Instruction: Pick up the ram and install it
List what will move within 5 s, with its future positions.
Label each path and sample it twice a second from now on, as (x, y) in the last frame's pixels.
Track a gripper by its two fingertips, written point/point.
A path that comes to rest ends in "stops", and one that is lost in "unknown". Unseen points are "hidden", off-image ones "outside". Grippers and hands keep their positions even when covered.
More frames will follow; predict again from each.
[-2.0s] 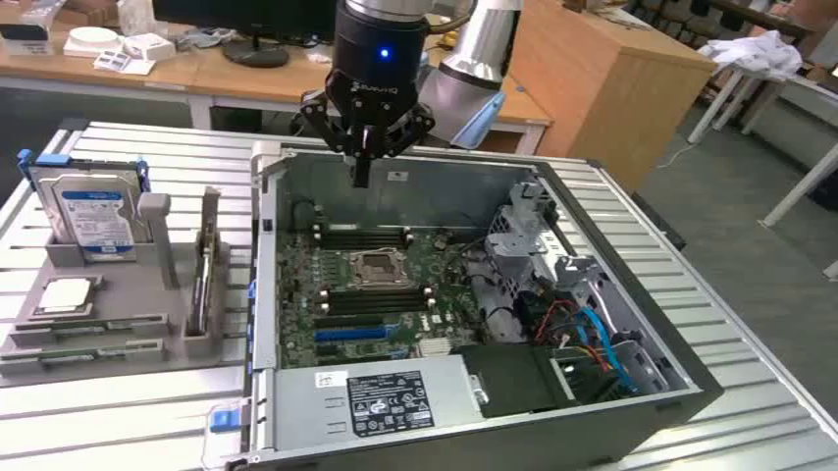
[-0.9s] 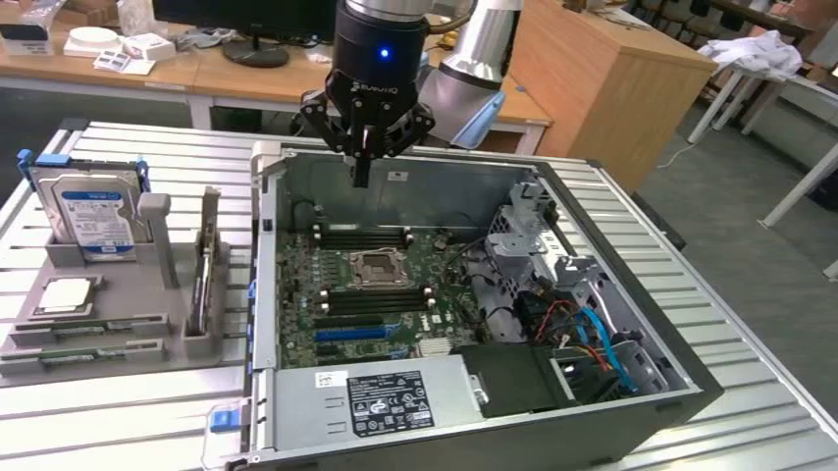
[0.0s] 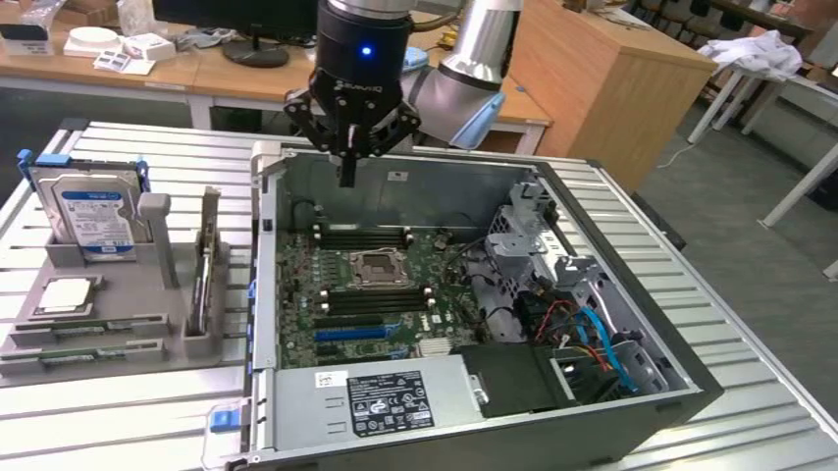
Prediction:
black robot gripper: (343, 186)/(351, 186) (327, 186)/(335, 186) (310, 185)/(318, 185) (292, 184)/(300, 184) (275, 184)/(283, 184) (258, 184)/(267, 184) (242, 184)/(250, 184) (225, 183)/(234, 183) (211, 182)/(220, 182) (197, 182)/(206, 182) (181, 182)/(190, 182)

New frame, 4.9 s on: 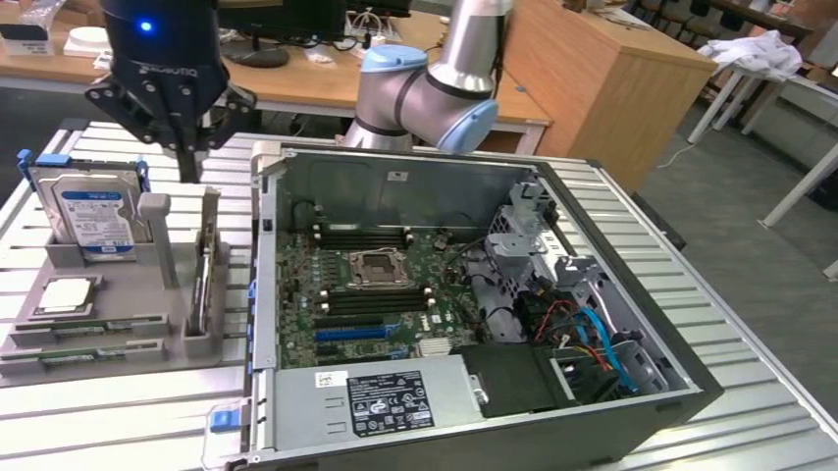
black robot gripper: (185, 182)/(194, 182) (166, 181)/(175, 181) (147, 181)/(156, 181) (127, 181)/(137, 181) (109, 181)/(119, 181) (88, 181)/(98, 181) (72, 181)/(82, 181) (64, 181)/(75, 181) (62, 182)/(73, 182) stops

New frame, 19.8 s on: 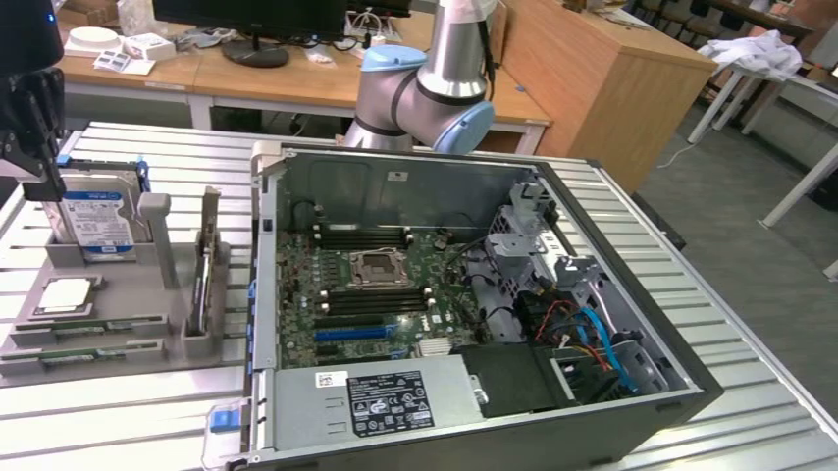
black robot gripper: (43, 200)/(47, 196) (43, 201)/(47, 197) (43, 201)/(47, 198) (43, 201)/(47, 198) (44, 206)/(47, 202) (44, 210)/(47, 206) (44, 214)/(47, 210) (46, 220)/(48, 217) (48, 227)/(51, 223) (51, 233)/(54, 229) (54, 239)/(57, 235)

